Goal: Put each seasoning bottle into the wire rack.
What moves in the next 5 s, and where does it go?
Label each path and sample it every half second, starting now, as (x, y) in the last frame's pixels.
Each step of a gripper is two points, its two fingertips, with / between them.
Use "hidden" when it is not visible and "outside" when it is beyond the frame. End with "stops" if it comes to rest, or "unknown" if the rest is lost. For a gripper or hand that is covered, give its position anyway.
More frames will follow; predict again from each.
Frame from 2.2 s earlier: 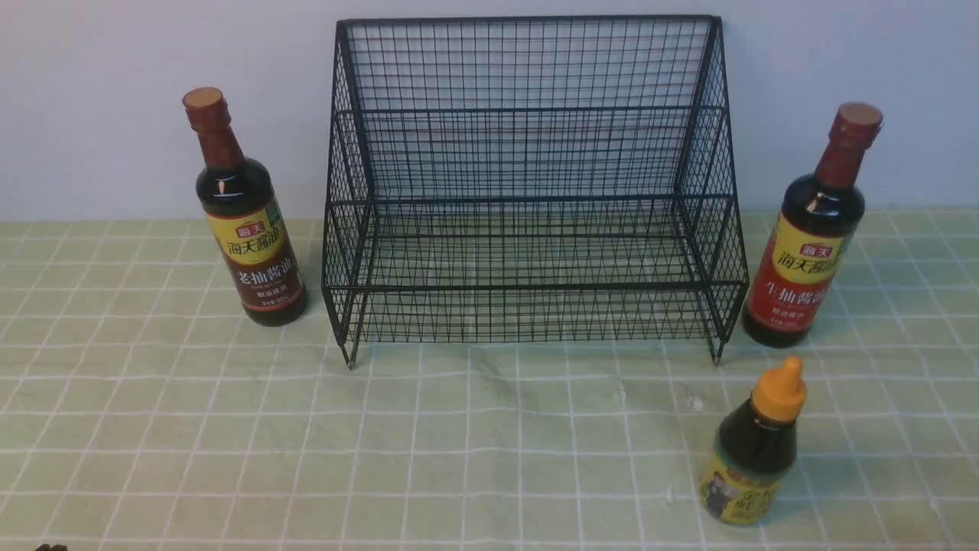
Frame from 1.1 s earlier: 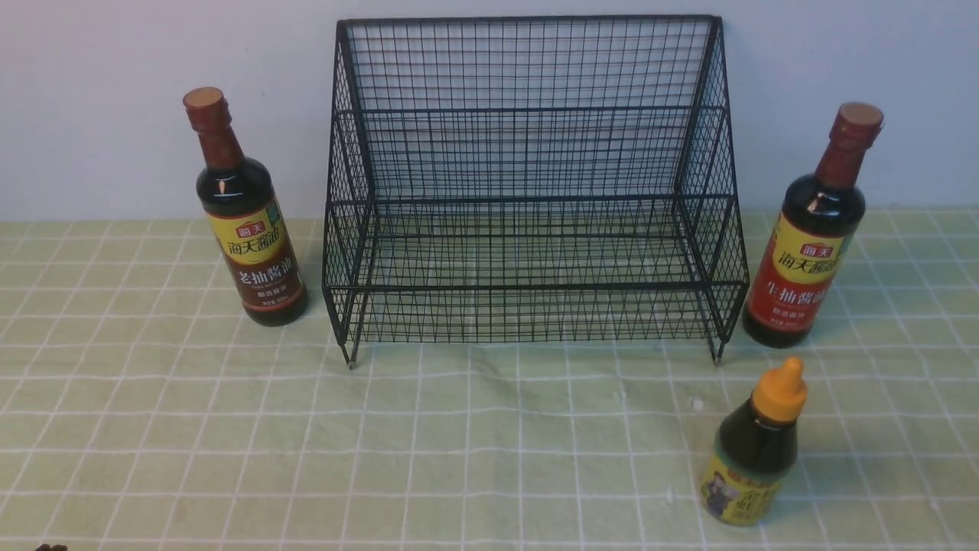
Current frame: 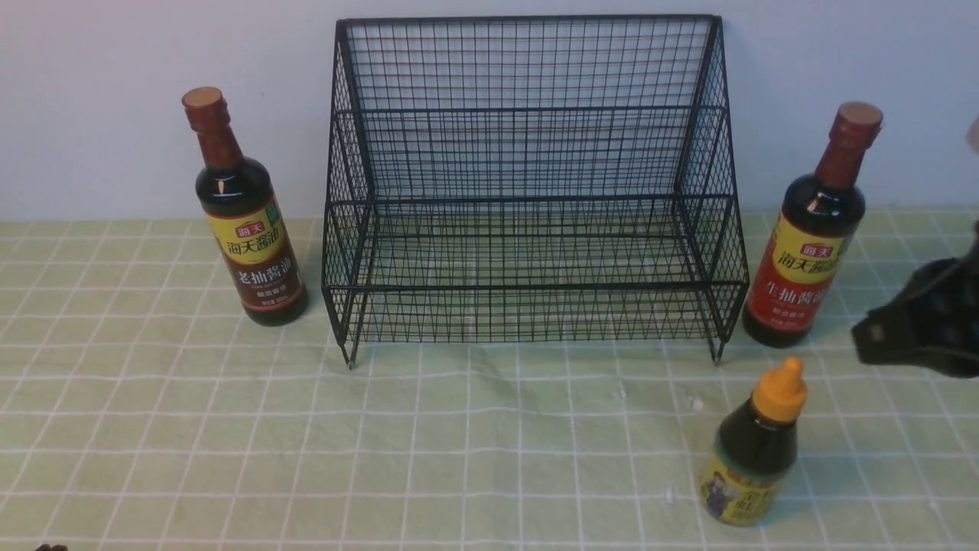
small sauce bottle with orange cap: (754, 447) (754, 447) (769, 436) (714, 346) (660, 257) (638, 249) stops
soy sauce bottle with red label: (811, 236) (811, 236) (811, 236) (811, 236) (811, 236) (811, 236) (811, 236) (811, 236) (811, 236) (817, 234) (853, 159)
robot's right gripper: (873, 336)/(876, 336) (754, 363)/(820, 345) (754, 398)/(794, 386) (704, 90)/(747, 79) (624, 159)/(659, 147) (610, 214)/(660, 198) outside (913, 84)/outside (825, 104)/(890, 98) (809, 165)/(866, 162) (868, 103)/(910, 97)

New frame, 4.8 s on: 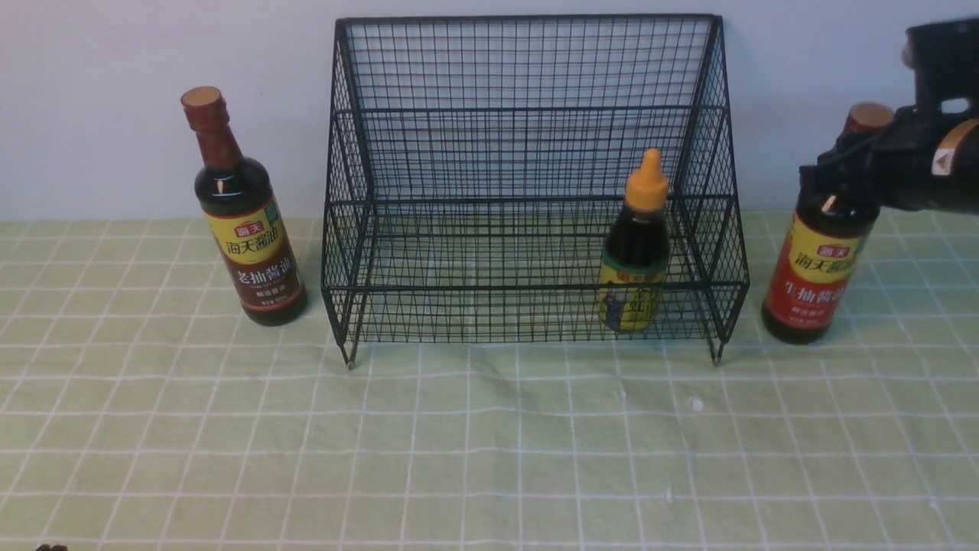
soy sauce bottle with red label: (828, 233) (890, 48) (793, 6) (664, 12) (656, 96) (644, 118) stops
robot's right gripper: (826, 165)/(864, 160) outside outside outside (652, 13)/(685, 12) (627, 35)/(668, 29) outside outside outside outside outside

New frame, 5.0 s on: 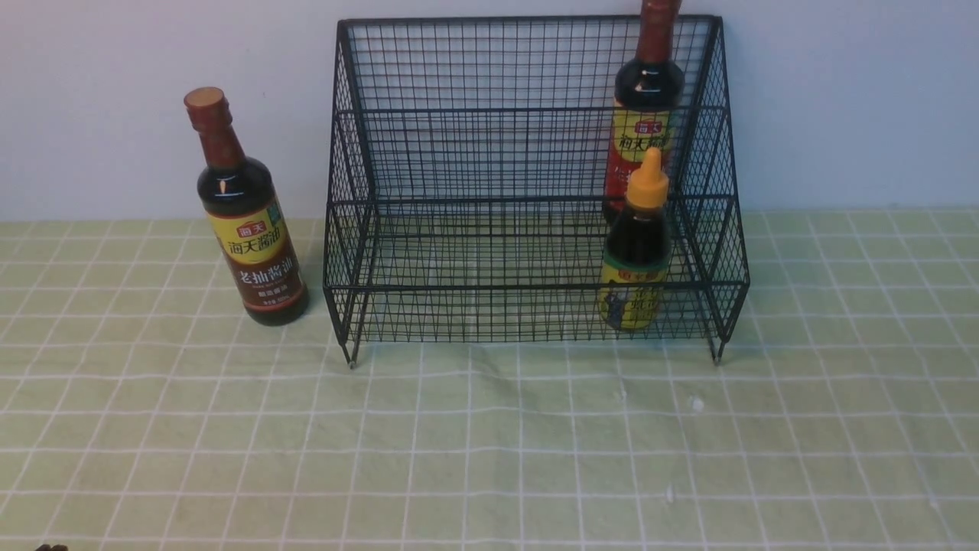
soy sauce bottle with brown label: (246, 217) (246, 217) (246, 217) (246, 217) (246, 217) (246, 217) (246, 217) (246, 217) (246, 217) (249, 110) (267, 38)
robot's left gripper: outside outside outside outside (39, 532)/(39, 532) outside (90, 165)/(151, 169) (163, 116)/(231, 120) (217, 116)/(248, 118) outside outside

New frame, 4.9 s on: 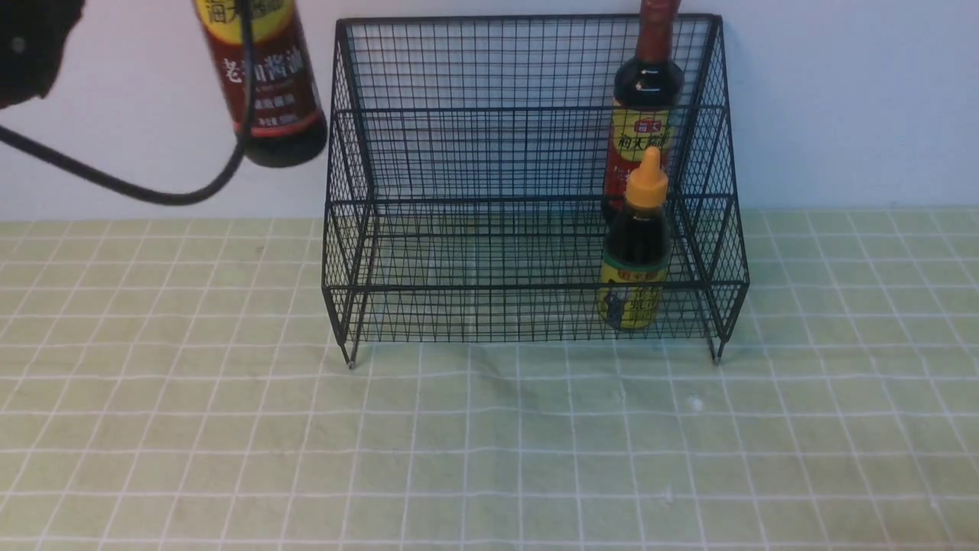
soy sauce bottle with brown label: (251, 24) (334, 94) (389, 148) (404, 165) stops
robot's left gripper: outside outside (384, 47)/(414, 50) (387, 45)/(430, 53) (340, 42)/(395, 51) (153, 17)/(153, 17) (19, 268)/(19, 268) (3, 325)/(3, 325) outside outside outside

